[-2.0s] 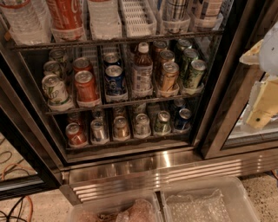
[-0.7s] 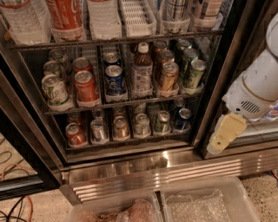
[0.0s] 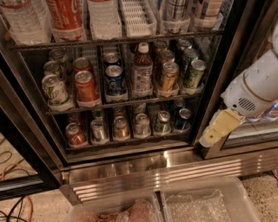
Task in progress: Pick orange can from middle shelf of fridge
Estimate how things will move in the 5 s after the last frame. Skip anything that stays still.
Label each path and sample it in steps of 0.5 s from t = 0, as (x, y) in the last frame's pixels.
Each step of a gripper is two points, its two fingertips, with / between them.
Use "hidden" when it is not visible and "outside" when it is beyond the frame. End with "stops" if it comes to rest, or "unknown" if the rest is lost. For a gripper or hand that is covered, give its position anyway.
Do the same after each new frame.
robot gripper with yellow fingers: (203, 143)/(223, 95) (186, 128)/(219, 88) (181, 120)/(218, 84) (180, 114)/(219, 80) (172, 113)/(216, 86) (165, 114)/(213, 93) (164, 109)/(213, 91) (157, 109)/(206, 92) (149, 108)/(198, 93) (147, 108)/(197, 95) (149, 104)/(200, 92)

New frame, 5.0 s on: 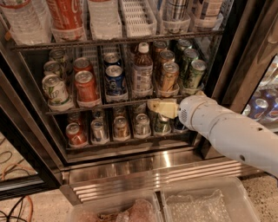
robot gripper with yellow fingers: (149, 104)/(200, 92) (146, 104)/(199, 91) (145, 103)/(198, 90) (144, 100)/(197, 89) (145, 95)/(194, 85) (148, 92)/(191, 83) (150, 90)/(191, 84) (153, 87)/(188, 83) (153, 84)/(188, 80) (154, 80)/(188, 76) (156, 78)/(189, 74)

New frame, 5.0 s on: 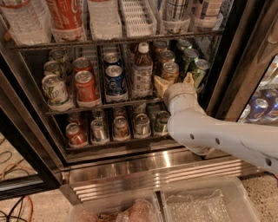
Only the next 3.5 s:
orange can: (169, 78) (169, 78) (170, 78) (171, 77) (170, 76) (176, 71) (181, 74) (179, 78)
robot gripper with yellow fingers: (156, 78)/(189, 74) (155, 75)/(187, 71) (156, 74)/(185, 71) (158, 74)/(184, 71) (158, 73)/(183, 71) (162, 69)/(191, 66) (165, 72)/(196, 70) (163, 78)/(194, 74)

